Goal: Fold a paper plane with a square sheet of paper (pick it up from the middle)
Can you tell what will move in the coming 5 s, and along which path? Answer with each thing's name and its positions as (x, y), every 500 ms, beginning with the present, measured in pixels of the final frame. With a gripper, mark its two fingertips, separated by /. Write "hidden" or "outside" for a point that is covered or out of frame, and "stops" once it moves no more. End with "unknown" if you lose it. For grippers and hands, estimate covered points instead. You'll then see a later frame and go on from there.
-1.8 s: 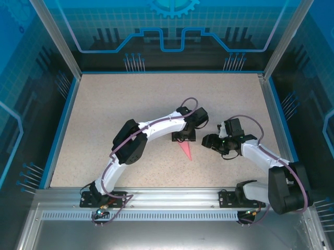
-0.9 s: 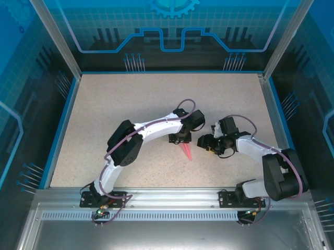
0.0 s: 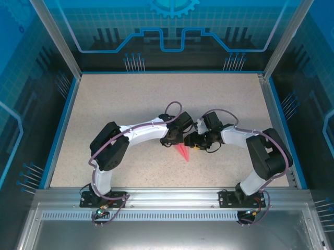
robot's right gripper: (184, 145)/(191, 146) (181, 145)/(186, 147) (179, 146)/(184, 147) (180, 147)/(183, 148) (181, 147)/(183, 147) (180, 145)/(185, 144) (179, 145)/(184, 145) (179, 146)/(183, 146) (178, 147)/(183, 146) (177, 149)/(183, 149) (179, 149)/(182, 149)

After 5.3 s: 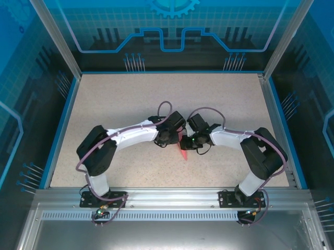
pink paper plane: (182, 141) (183, 129) (183, 128) (183, 129) (181, 125) stops
robot's left gripper: (167, 141)/(172, 140) (156, 136)/(164, 133) (153, 139)/(161, 135) (153, 138)/(161, 135) (153, 138)/(161, 135) (152, 138)/(161, 135) (150, 138)/(158, 134) (138, 133)/(150, 129) (99, 130)/(117, 123) (98, 125)/(117, 121) (105, 120)/(123, 118)
robot's right gripper: (181, 147)/(182, 147) (185, 133)/(186, 132) (185, 137)/(188, 137) (184, 135)/(187, 135) (181, 133)/(184, 133) (181, 133)/(185, 133) (179, 133)/(187, 132) (191, 115)/(208, 114) (221, 123)/(240, 122) (214, 122)/(232, 119) (219, 115)/(237, 114)

